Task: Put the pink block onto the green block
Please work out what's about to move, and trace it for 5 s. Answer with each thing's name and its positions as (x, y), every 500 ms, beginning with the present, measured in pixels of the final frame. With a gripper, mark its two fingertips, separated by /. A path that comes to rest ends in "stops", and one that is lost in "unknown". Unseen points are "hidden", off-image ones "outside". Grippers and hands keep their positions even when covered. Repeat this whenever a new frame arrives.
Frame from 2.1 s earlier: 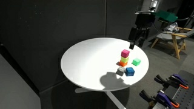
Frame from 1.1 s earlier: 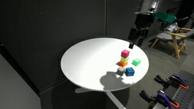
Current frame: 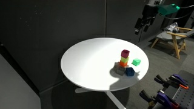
gripper: (145, 32)/(137, 35) (144, 33)/(136, 36) (138, 36)/(131, 38) (131, 38)/(124, 41) (128, 42)/(122, 45) (127, 45)/(121, 48) (127, 46)/(121, 50) (128, 47)/(123, 51) (129, 48)/(123, 52) (130, 49)/(124, 53) (129, 50)/(123, 54)

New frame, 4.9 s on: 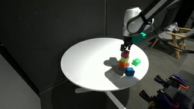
pink block: (125, 54) (125, 54) (126, 51) (130, 45) (136, 41) (141, 45) (145, 48) (144, 50) (142, 52) stops
gripper: (129, 50)/(124, 54) (127, 51)/(123, 55) (127, 50)/(124, 52) (131, 44)/(127, 46) (137, 41)/(134, 43) (144, 43)/(140, 45) (146, 47)/(142, 49) (144, 51)/(141, 52) (144, 52)/(140, 54) stops

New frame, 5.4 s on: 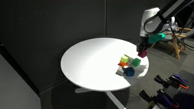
pink block: (142, 54) (141, 54) (139, 55) (139, 56) (138, 57) stops
gripper: (144, 53)/(140, 55) (142, 53)/(139, 55) (141, 54)/(137, 56) (140, 55)/(136, 57) (139, 56)/(136, 58) (140, 56)/(135, 58) (141, 54)/(135, 58) (142, 52)/(135, 55) (143, 50)/(137, 54) (146, 51)/(140, 55) (155, 52)/(148, 57)

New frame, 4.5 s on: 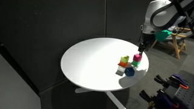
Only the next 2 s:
gripper: (146, 51)/(141, 55) (155, 52)/(149, 57) (162, 50)/(154, 54) (166, 45)/(157, 49) (171, 42)/(162, 45)

